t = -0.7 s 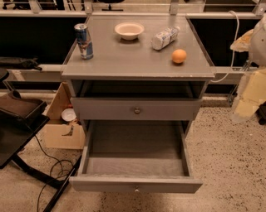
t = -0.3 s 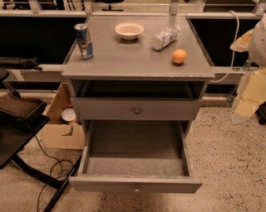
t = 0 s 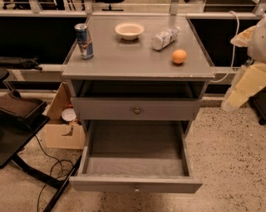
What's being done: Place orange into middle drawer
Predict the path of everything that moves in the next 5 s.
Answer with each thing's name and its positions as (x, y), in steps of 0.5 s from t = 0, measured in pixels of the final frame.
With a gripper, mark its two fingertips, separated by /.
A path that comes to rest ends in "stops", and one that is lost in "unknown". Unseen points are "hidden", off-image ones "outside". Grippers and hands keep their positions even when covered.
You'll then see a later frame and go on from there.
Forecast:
orange: (179, 56) (179, 56) (179, 56) (179, 56) (179, 56) (179, 56) (179, 56) (179, 57) (179, 57) (180, 56) (194, 41)
robot gripper with yellow fingers: (227, 108)/(231, 41) (213, 92)/(230, 40) (206, 80)/(229, 38) (200, 71)/(225, 36) (190, 67)/(212, 34) (179, 63)/(200, 33) (173, 62)/(188, 39) (170, 64)/(177, 50) (169, 64)/(173, 54) (170, 61)/(173, 54) (183, 48)/(187, 40)

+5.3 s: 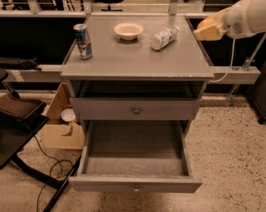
orange: (207, 27) (203, 54) (195, 105) (186, 122) (183, 131) (183, 133) (175, 144) (165, 155) (160, 160) (161, 163) (163, 166)
robot gripper with yellow fingers: (194, 35)/(199, 26) (190, 61)/(195, 49) (183, 110)/(189, 100) (176, 126)/(181, 117) (175, 135)/(178, 128) (175, 137)/(178, 129) (167, 147)/(170, 140) (158, 160)/(161, 153) (153, 164)/(156, 157) (152, 167)/(159, 154) (151, 170)/(163, 151)

